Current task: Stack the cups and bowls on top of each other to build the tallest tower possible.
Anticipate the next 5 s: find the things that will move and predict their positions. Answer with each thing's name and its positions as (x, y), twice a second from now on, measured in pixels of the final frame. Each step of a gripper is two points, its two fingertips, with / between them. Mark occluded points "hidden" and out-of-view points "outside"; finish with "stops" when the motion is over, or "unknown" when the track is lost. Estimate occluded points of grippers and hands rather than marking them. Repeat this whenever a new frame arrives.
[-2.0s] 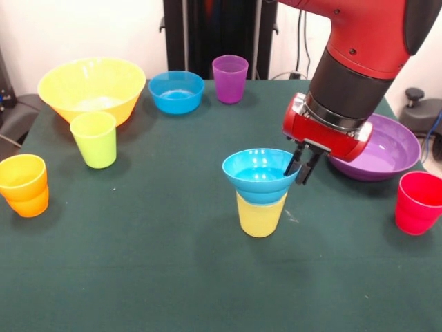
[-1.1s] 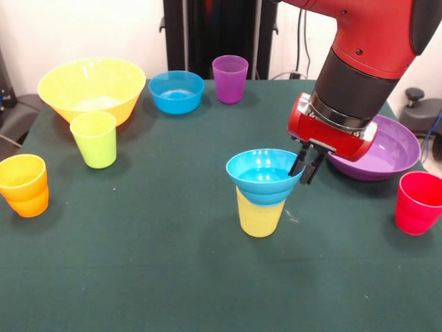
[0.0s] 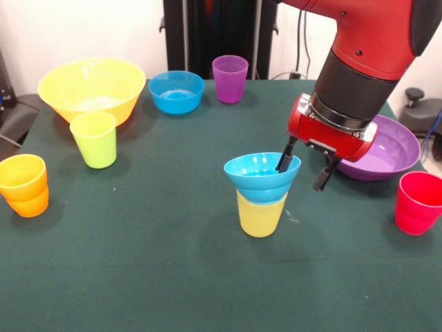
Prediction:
glossy blue bowl: (262, 177) (262, 177) (263, 178) (264, 176) (262, 177) (262, 174) (261, 160) (261, 154) (260, 151) (258, 153) (251, 153)
yellow cup: (260, 207) (260, 207) (260, 209) (258, 207) (258, 208) (258, 206) (258, 197) (258, 193) (258, 191) (257, 195) (258, 202)
gripper: (314, 188)/(287, 176) (314, 188)/(287, 176) (303, 182)/(297, 179) (299, 180)/(299, 180) (297, 181)/(297, 181) (297, 179)/(297, 179) (295, 168)/(295, 168) (293, 161)/(293, 161) (293, 161)/(293, 161) (292, 160)/(292, 160) (285, 158)/(285, 158)

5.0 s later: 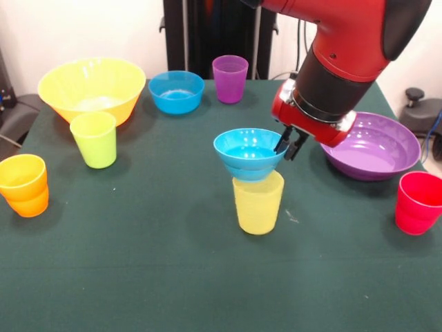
glossy blue bowl: (251, 153) (250, 154) (255, 158) (261, 160) (265, 159) (264, 159) (258, 162) (253, 162) (252, 163) (254, 167) (257, 173)
gripper: (285, 158)/(285, 158) (284, 158)/(284, 158) (289, 162)/(289, 162) (297, 171)/(297, 171) (297, 172)/(297, 172) (297, 172)/(297, 172) (292, 170)/(292, 170) (287, 171)/(287, 171) (287, 171)/(287, 171) (288, 175)/(288, 175) (291, 188)/(291, 188)

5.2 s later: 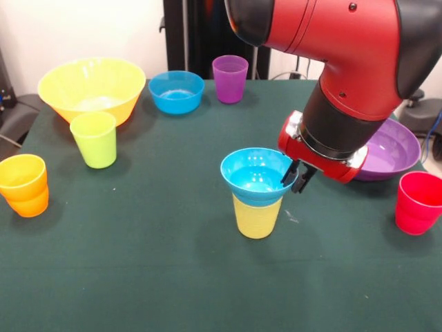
glossy blue bowl: (259, 176) (257, 181) (257, 181) (252, 175) (248, 170) (247, 170) (254, 173) (260, 175) stops
gripper: (292, 190)/(292, 190) (291, 194)/(291, 194) (291, 194)/(291, 194) (287, 186)/(287, 186) (281, 174)/(281, 174) (280, 179)/(280, 179) (283, 182)/(278, 179) (296, 188)/(270, 174) (300, 187)/(274, 173) (321, 153)/(293, 139) (397, 56)/(361, 44)

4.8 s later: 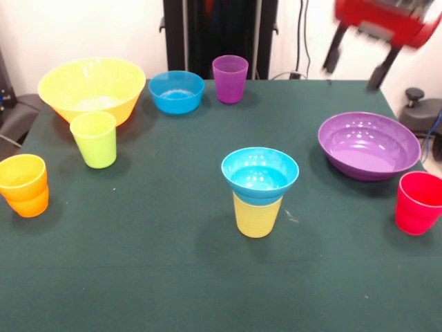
gripper: (362, 96)/(330, 82) (411, 47)/(373, 37) (379, 102)/(345, 93) (372, 129)/(342, 120) (357, 127)/(330, 118) (338, 130)/(313, 120) (336, 128)/(311, 119) (331, 129)/(307, 120) (327, 128)/(303, 119) stops

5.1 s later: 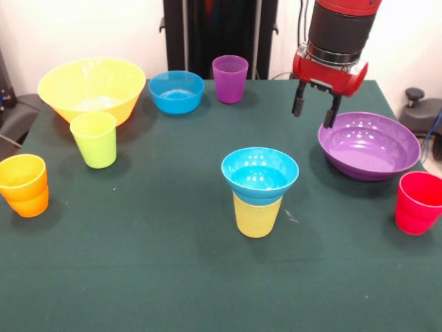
gripper: (325, 127)/(302, 117) (324, 127)/(301, 118) (325, 127)/(303, 118) (325, 126)/(302, 117) (325, 126)/(302, 117) (324, 128)/(301, 119) (324, 132)/(300, 123) (324, 133)/(300, 124) stops

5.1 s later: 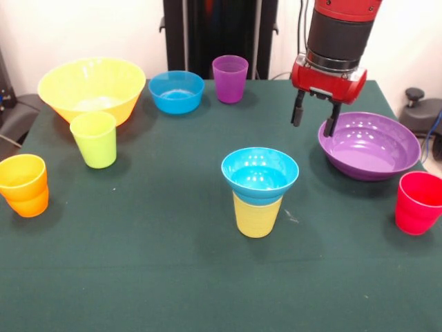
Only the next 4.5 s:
wide purple bowl: (369, 146) (369, 146) (369, 146) (369, 146) (369, 146) (369, 146) (369, 146) (363, 149) (358, 154) (356, 160)
gripper: (325, 135)/(301, 127) (324, 135)/(301, 127) (337, 131)/(314, 123) (345, 140)/(323, 132) (336, 150)/(315, 141) (332, 153)/(312, 144) (331, 153)/(310, 144) (317, 156)/(295, 148) (308, 154)/(286, 146) (312, 139)/(291, 132)

